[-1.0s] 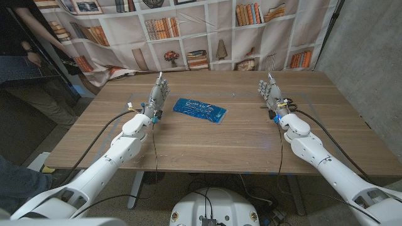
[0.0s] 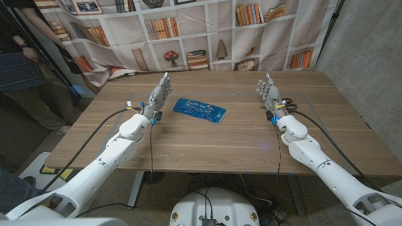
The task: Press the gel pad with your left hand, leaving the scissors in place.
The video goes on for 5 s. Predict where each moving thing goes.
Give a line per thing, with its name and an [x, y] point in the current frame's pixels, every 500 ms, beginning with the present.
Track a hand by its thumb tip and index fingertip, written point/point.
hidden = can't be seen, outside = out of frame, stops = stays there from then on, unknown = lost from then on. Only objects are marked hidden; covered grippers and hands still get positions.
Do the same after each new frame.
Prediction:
left robot hand: [166, 73]/[169, 78] [171, 73]/[172, 76] [175, 73]/[173, 71] [179, 74]/[174, 70] [183, 77]/[175, 70] [187, 80]/[177, 70] [193, 84]/[183, 73] [200, 88]/[190, 75] [204, 95]/[193, 81] [208, 102]/[196, 87] [212, 109]/[199, 94]
right robot hand: [267, 73]/[260, 81] [267, 73]/[260, 80] [268, 72]/[261, 79] [268, 72]/[261, 79] [268, 72]/[261, 79] [268, 72]/[261, 78] [275, 70]/[268, 77] [282, 69]/[274, 75] [283, 69]/[275, 76] stops

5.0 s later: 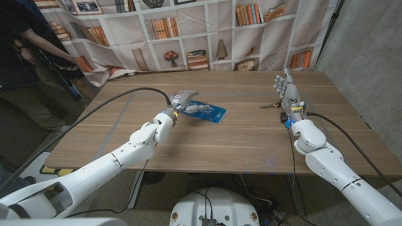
left robot hand: [212, 109]/[199, 94] [212, 113]/[200, 101] [212, 117]/[201, 105] [213, 120]/[201, 108] [214, 122]/[202, 111] [215, 122]/[204, 111] [216, 122]/[205, 111] [217, 122]/[205, 111] [217, 122]/[205, 111] stops

